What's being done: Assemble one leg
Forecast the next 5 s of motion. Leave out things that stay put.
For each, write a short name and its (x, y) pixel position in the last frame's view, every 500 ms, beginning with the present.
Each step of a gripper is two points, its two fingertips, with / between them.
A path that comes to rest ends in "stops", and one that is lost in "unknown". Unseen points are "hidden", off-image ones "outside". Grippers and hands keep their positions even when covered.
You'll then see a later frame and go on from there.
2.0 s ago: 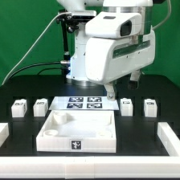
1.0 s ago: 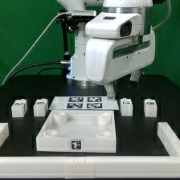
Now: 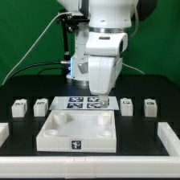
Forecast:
white square tabletop: (79, 131) (79, 131) (79, 131) (79, 130) (77, 130) (89, 133) (118, 137) (123, 138) (125, 139) stops
gripper: (105, 106)/(109, 96) (90, 110)/(93, 100) (90, 121)/(92, 110) (90, 116)/(91, 115) (91, 116)/(91, 115) (100, 118)/(100, 117) (124, 123)/(123, 122) (130, 125)/(129, 124) (130, 130)/(128, 119) (130, 127)/(129, 116) (127, 107)/(130, 99)

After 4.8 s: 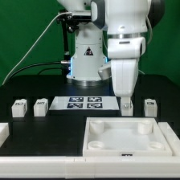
white table leg with tags: (150, 108) (150, 108) (150, 108) (150, 108) (150, 108) (150, 108) (150, 108) (150, 108) (150, 108) (150, 106) (149, 101)
gripper: (128, 108)/(130, 100) (124, 107)/(133, 99) (121, 106)/(144, 101) (137, 103)/(163, 101) (134, 103)/(160, 101) (143, 102)/(168, 100) (140, 109)/(165, 107) (138, 109)/(162, 108) (139, 108)/(162, 108) (145, 108)/(156, 108) (144, 103)/(155, 102)

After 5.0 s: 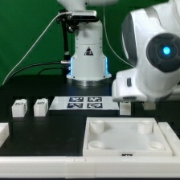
white table leg with tags: (149, 101) (147, 89) (147, 88) (146, 85) (146, 85) (147, 92) (149, 98) (152, 102) (152, 108) (153, 114) (154, 120)
gripper: (144, 103)/(155, 102) (141, 88)/(153, 88) (140, 88)/(152, 87) (139, 79)/(152, 77) (138, 80)/(152, 79) (139, 88)/(154, 86) (139, 91)/(154, 89) (143, 98)/(159, 96) (144, 104)/(159, 102) (146, 110)/(161, 108) (147, 115)/(162, 113)

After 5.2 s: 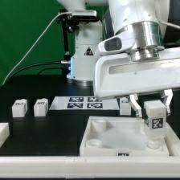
white square tabletop: (124, 138) (125, 138) (125, 139) (125, 139) (126, 139) (126, 139) (126, 139) (126, 139) (128, 140) (129, 141) (129, 141)
white table leg with tags: (155, 122) (156, 127) (156, 128) (157, 129) (158, 129) (158, 129) (158, 129) (158, 129) (159, 129) stops
gripper: (146, 118)/(161, 116) (147, 124)/(162, 122) (146, 125)/(163, 123) (137, 126)/(171, 122) (137, 127)/(171, 122) (138, 121)/(173, 115) (139, 120)/(175, 113) (137, 123)/(174, 116) (150, 123)/(169, 119) (151, 122)/(167, 120) (160, 120)/(173, 125)

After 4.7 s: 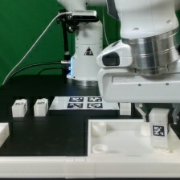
white table leg with tags: (159, 130) (161, 130) (163, 130) (165, 130) (165, 130) (165, 130) (165, 130) (164, 130) stops
gripper: (153, 121)/(170, 122) (163, 120)/(174, 126) (157, 117)/outside (149, 120)/outside (145, 125)/(178, 116) (145, 126)/(178, 118) (146, 126)/outside (156, 124)/(173, 120) (155, 123)/(173, 123) (161, 120)/(175, 127) (155, 118)/outside

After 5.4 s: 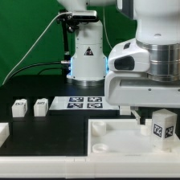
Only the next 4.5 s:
gripper: (146, 124)/outside (149, 129)/(178, 120) (153, 129)/(174, 122) (156, 128)/(170, 123) (157, 125)/(173, 127) (159, 124)/(173, 129) (147, 125)/outside (150, 130)/(178, 121) (153, 130)/(176, 121) (157, 127)/(172, 125)

